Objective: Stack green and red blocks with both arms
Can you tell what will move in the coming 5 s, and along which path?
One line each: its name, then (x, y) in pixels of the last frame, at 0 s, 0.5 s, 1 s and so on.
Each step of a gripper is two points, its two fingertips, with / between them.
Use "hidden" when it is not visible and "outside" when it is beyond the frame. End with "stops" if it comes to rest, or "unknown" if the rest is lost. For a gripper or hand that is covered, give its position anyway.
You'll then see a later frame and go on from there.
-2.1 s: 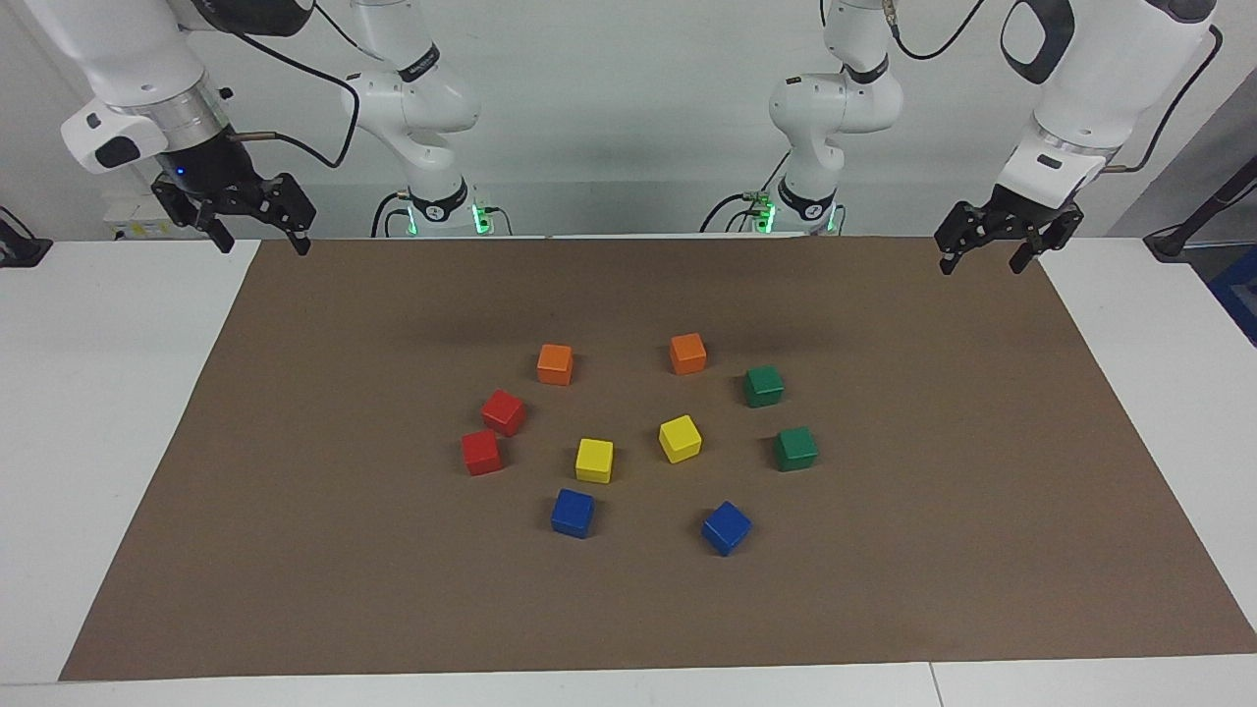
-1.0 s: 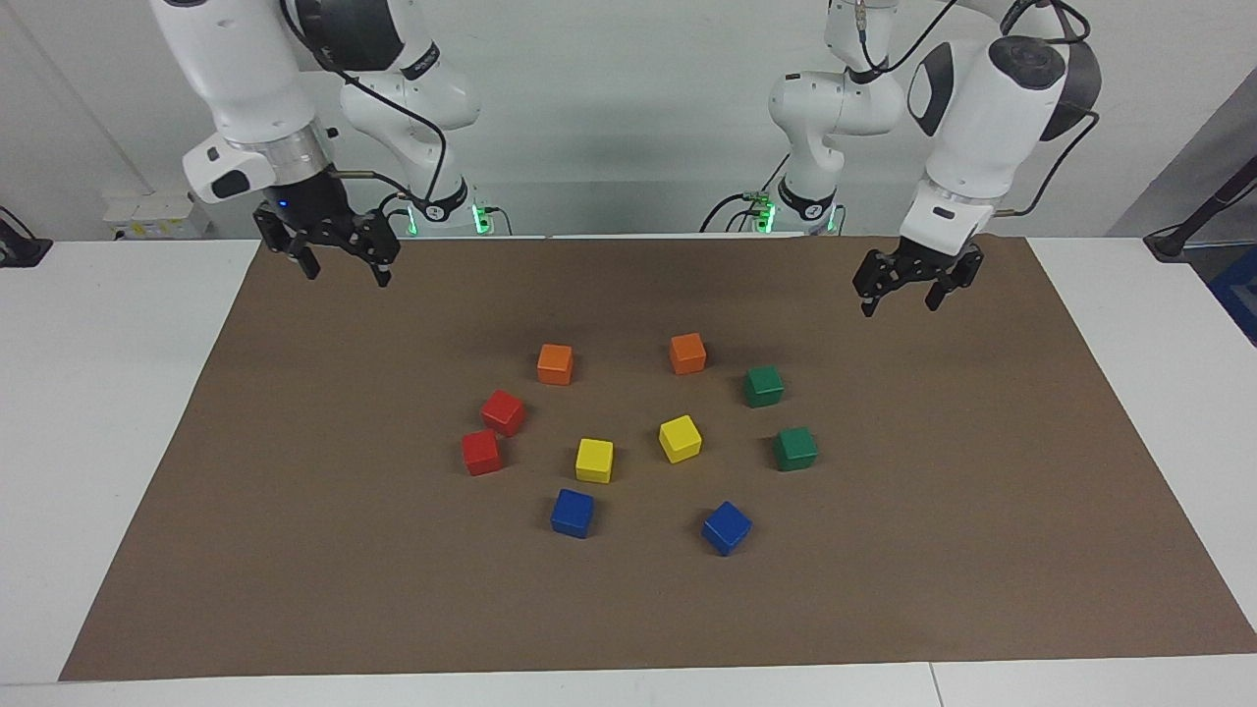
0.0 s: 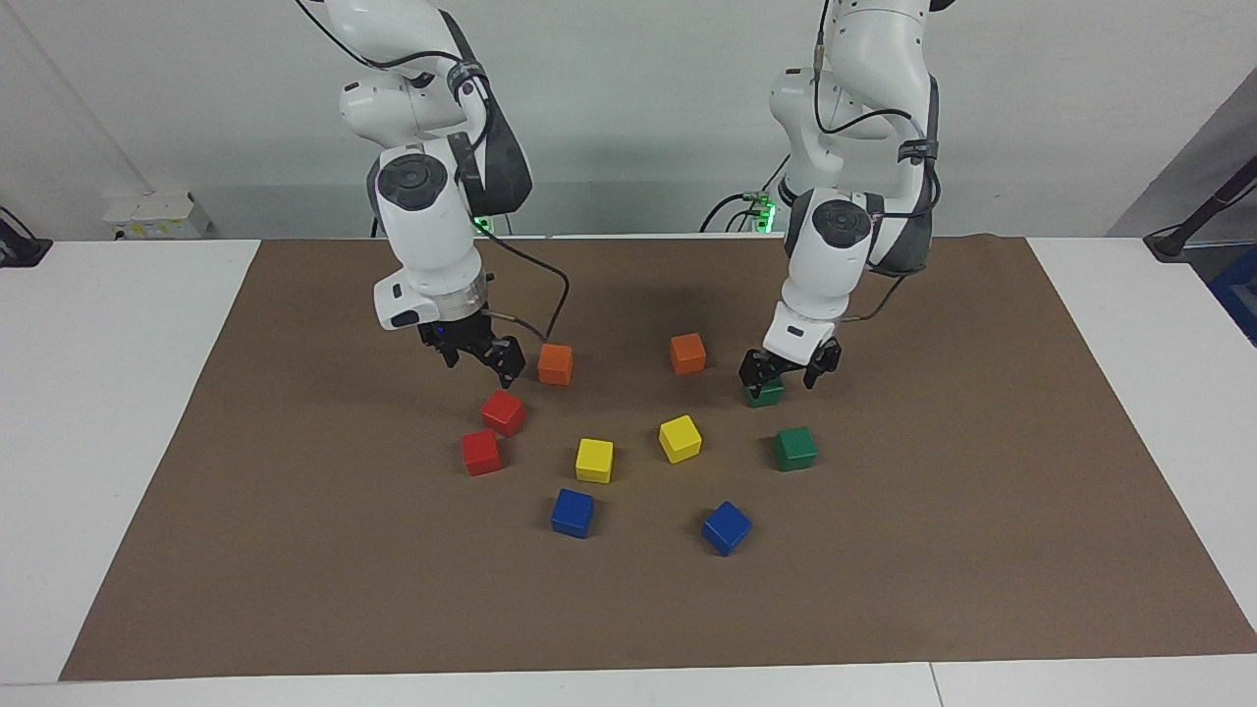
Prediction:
red block: (503, 412) (503, 412) (503, 412) (501, 414) (495, 409) (410, 397) (326, 409) (334, 416) (331, 420) stops
green block: (764, 387) (764, 387) (764, 387) (766, 387) (896, 387) (981, 375) (983, 388) stops
robot's left gripper: (760, 396)/(809, 387) (741, 400)/(789, 392) (738, 400)/(783, 391) (746, 400)/(773, 395) (841, 403)/(870, 398) (971, 384)/(1001, 383) (964, 405)/(993, 403) (957, 401)/(1004, 400) (961, 401)/(1016, 398) (843, 427)/(895, 417) (779, 455)/(829, 445)
robot's right gripper: (452, 364)/(503, 383) (467, 388)/(515, 407) (479, 393)/(526, 409) (481, 404)/(527, 421) (489, 410)/(516, 420) (351, 398)/(386, 400) (309, 424)/(344, 423) (321, 420)/(354, 418) (321, 422)/(354, 420) (320, 433)/(352, 432) (319, 434)/(351, 432)

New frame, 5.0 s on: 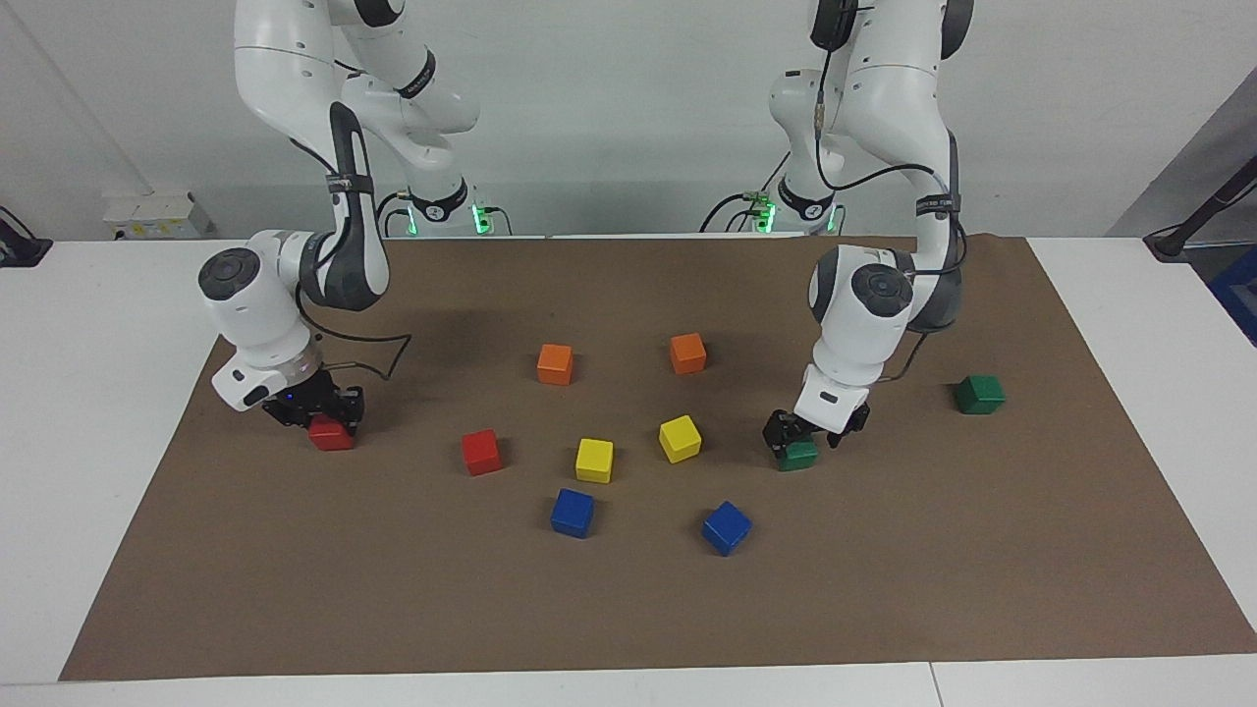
green block: (793, 448) (793, 448) (803, 447) (903, 422) (1004, 381) (1006, 377) (1008, 373) (998, 379) stops
robot's left gripper: (780, 455)/(830, 445) (772, 460)/(821, 450) (775, 458)/(804, 453) (835, 450)/(865, 443) (974, 389)/(1006, 390) (982, 381)/(1014, 383) (984, 377)/(1017, 380) (976, 381)/(1007, 383) stops
robot's right gripper: (319, 434)/(351, 432) (316, 434)/(355, 432) (289, 431)/(348, 428) (332, 414)/(397, 415) (414, 441)/(475, 450) (420, 439)/(481, 435) (454, 441)/(511, 430) (457, 443)/(512, 432) (451, 449)/(506, 438) (455, 460)/(504, 451) (459, 457)/(491, 452)

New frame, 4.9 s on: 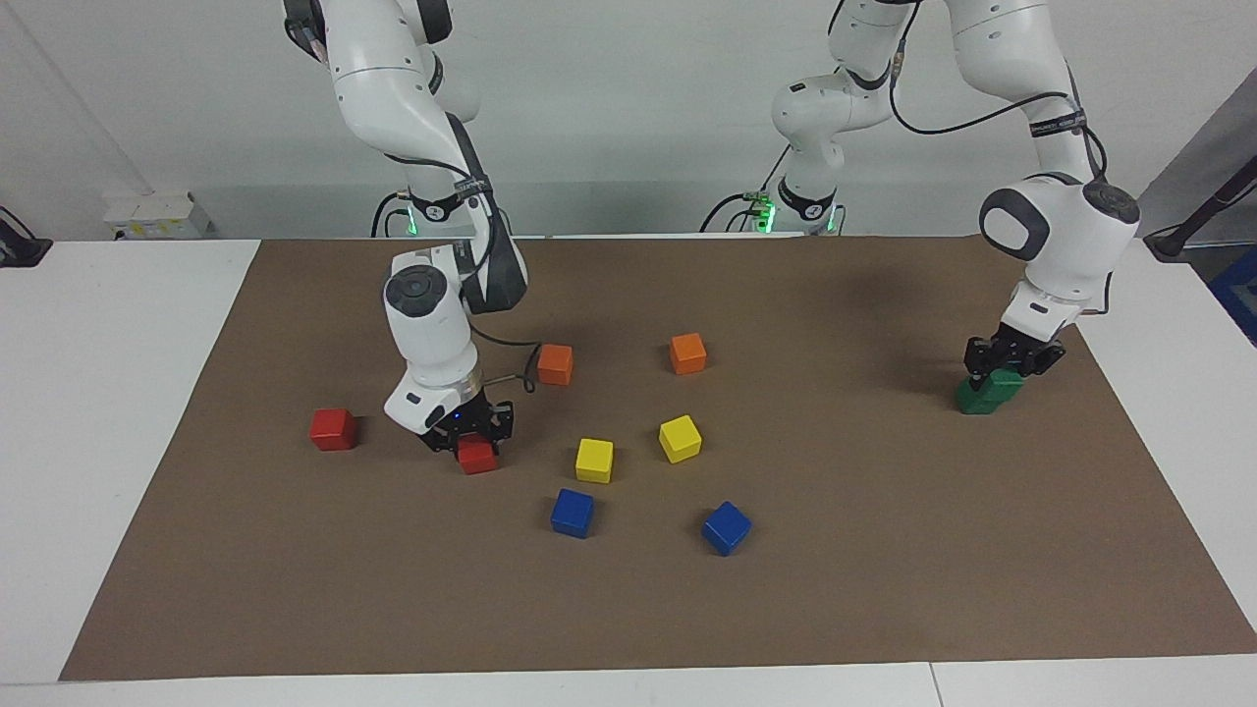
red block: (475, 452) (414, 442) (286, 423) (300, 421) (309, 416) stops
robot's left gripper: (977, 389)/(1007, 389) (967, 385)/(1017, 386) (981, 377)/(1033, 379) (1015, 340)/(1073, 344) (1015, 292)/(1073, 292) (991, 282)/(1051, 283) (978, 271)/(1044, 270) (974, 265)/(1040, 265) stops
robot's right gripper: (462, 459)/(494, 453) (359, 437)/(396, 433) (263, 424)/(300, 422) (292, 426)/(327, 423) (300, 418)/(334, 415) (305, 421)/(339, 418) (306, 420)/(340, 417) (306, 420)/(340, 417) (292, 417)/(350, 413) (295, 409)/(358, 404) (271, 325)/(343, 322)

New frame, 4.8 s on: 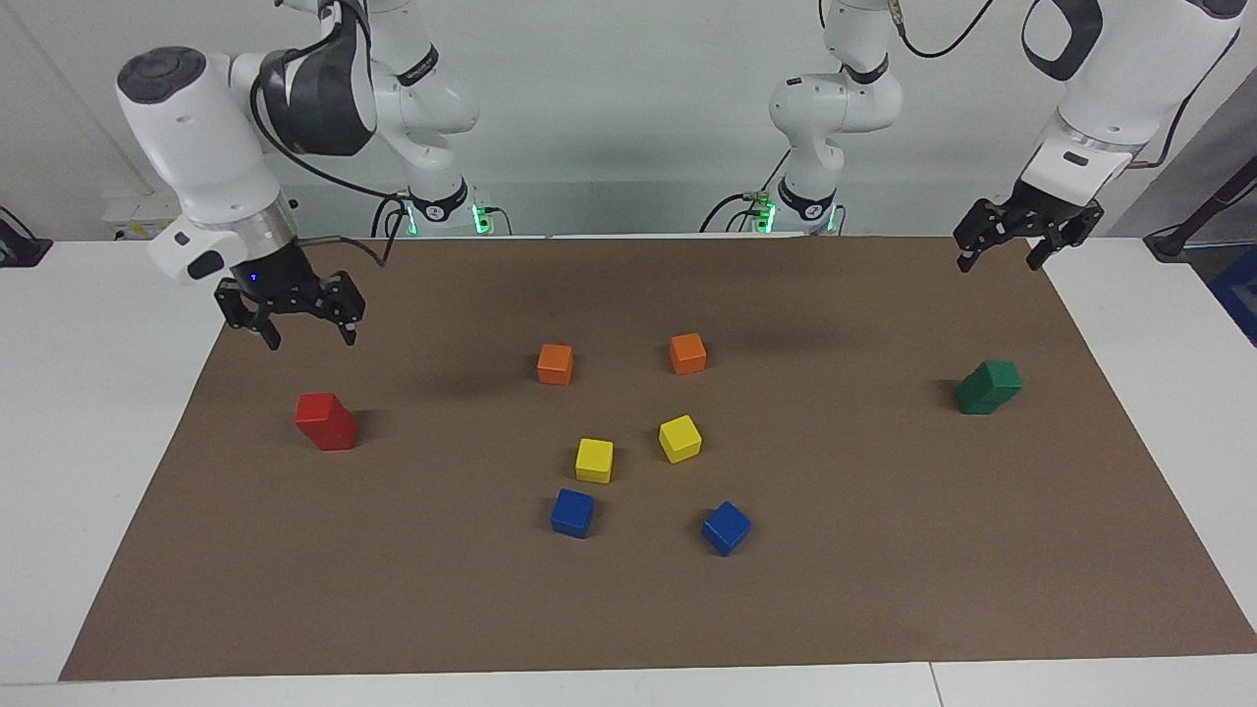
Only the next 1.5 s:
robot's right gripper: (282, 351)/(351, 347) (263, 309)/(336, 306) (272, 312)/(344, 309) (261, 305)/(332, 304)

